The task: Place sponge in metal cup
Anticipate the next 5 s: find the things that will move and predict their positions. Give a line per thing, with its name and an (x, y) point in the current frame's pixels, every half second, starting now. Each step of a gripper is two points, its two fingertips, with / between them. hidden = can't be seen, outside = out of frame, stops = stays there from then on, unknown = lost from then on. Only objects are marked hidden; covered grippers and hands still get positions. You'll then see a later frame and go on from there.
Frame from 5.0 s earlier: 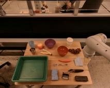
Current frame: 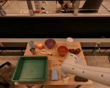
robot's right gripper: (65, 82)/(58, 68) (64, 82)/(57, 69) (62, 81)/(56, 68) (62, 81)/(56, 68) (60, 81)/(55, 68) (59, 78)/(54, 68) (58, 77)/(54, 68) (58, 77)/(54, 67) (58, 79)/(53, 67) (56, 80)/(54, 67) (57, 80)/(54, 67)

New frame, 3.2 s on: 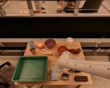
blue sponge: (55, 75) (55, 75) (55, 75) (55, 75) (55, 75) (55, 75) (54, 75) (54, 75) (57, 71) (58, 66) (55, 64)
robot's right gripper: (58, 76)/(54, 68) (58, 78)/(53, 67) (57, 80)/(53, 67) (57, 80)/(54, 67) (57, 80)/(54, 67) (57, 80)/(54, 67) (57, 80)/(53, 68) (55, 76)/(54, 72) (57, 70)/(56, 69) (62, 65)/(62, 64) (57, 63)/(57, 62)

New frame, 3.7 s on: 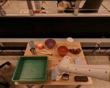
blue sponge: (54, 75) (59, 68) (57, 65) (52, 63) (42, 57) (37, 55) (35, 53) (36, 53) (36, 53) stops
robot's right gripper: (55, 74)/(55, 73) (59, 67)/(59, 66) (62, 64)/(62, 63) (52, 62)/(52, 61) (41, 54)/(41, 54) (35, 52)/(35, 52) (35, 52)/(35, 51) (36, 52)/(36, 51) (37, 52)/(37, 51) (37, 51)/(36, 50) (37, 50)/(36, 50)

